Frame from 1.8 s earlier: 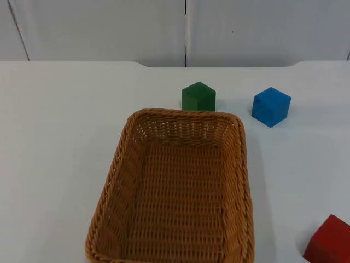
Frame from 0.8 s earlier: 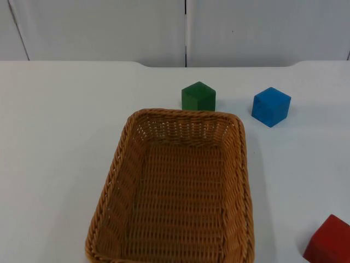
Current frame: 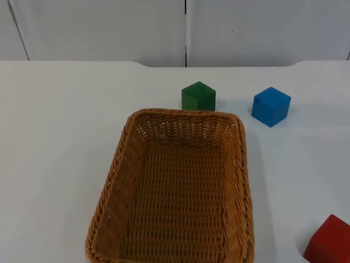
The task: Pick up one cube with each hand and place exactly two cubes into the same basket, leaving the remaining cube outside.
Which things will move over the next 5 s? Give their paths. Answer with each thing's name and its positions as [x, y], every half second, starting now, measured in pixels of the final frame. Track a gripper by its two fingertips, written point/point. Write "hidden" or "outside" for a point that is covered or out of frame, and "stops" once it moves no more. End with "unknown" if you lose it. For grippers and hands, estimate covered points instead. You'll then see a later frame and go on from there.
robot's left gripper: outside outside outside outside [61, 1]/[103, 7] [115, 22]/[151, 32] [149, 43]/[181, 53] [176, 65]/[205, 82] [185, 83]/[212, 99] [186, 90]/[212, 105] [185, 86]/[212, 101]
robot's right gripper: outside outside outside outside [348, 49]/outside [297, 72]/[331, 57] [279, 100]/[307, 84] [272, 119]/[298, 102] [267, 124]/[292, 107] [262, 132]/[287, 115] [260, 123]/[286, 106]

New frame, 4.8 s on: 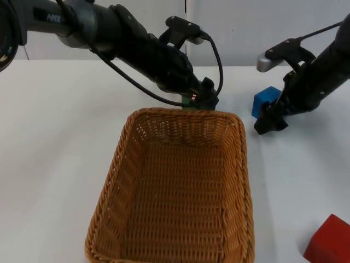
green cube: [199, 99] [197, 97] [195, 95] [194, 75] [194, 43] [191, 20] [181, 26] [173, 26] [165, 17] [141, 23] [113, 89]
robot's left gripper: [185, 87]/[212, 102] [185, 86]/[212, 101] [190, 88]/[205, 96] [190, 78]/[204, 87] [198, 19]/[214, 27] [185, 6]/[203, 12] [175, 19]/[193, 24] [167, 12]/[187, 15] [158, 13]/[179, 16] [136, 4]/[159, 7] [95, 70]/[120, 78]
robot's right gripper: [262, 129]/[287, 111] [262, 121]/[283, 107] [266, 116]/[280, 107] [268, 94]/[282, 85] [284, 3]/outside outside outside outside outside outside outside

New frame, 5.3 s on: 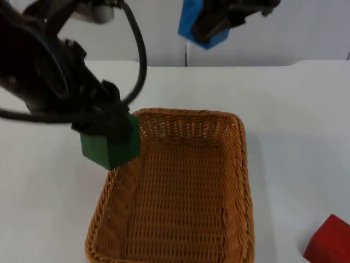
green cube: [110, 139] [153, 161] [153, 179] [148, 208] [147, 215] [147, 216] [146, 220] stops
blue cube: [204, 22] [182, 74] [184, 105] [185, 135] [186, 146] [186, 152] stops
robot's left gripper: [96, 113]/[121, 123] [140, 140]/[164, 158] [143, 159]/[167, 177] [141, 190]/[163, 208] [140, 198]/[161, 216] [140, 199]/[161, 217] [136, 171]/[173, 201] [128, 73]/[174, 102] outside/[143, 6] outside/[111, 14] [33, 9]/[87, 49]
robot's right gripper: [205, 24]/[223, 15] [178, 83]/[195, 73] [179, 115]/[195, 104] [180, 146]/[195, 135] [181, 157]/[196, 146] [179, 158]/[198, 143] [173, 89]/[194, 75] outside outside outside [285, 38]/[312, 19]

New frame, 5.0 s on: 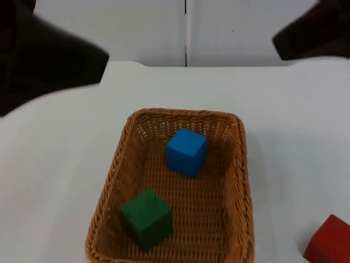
robot's left gripper: [33, 9]/[87, 49] outside/[28, 111] outside outside outside outside outside outside outside stops
robot's right gripper: [285, 38]/[312, 19] outside outside outside outside outside outside outside outside outside outside

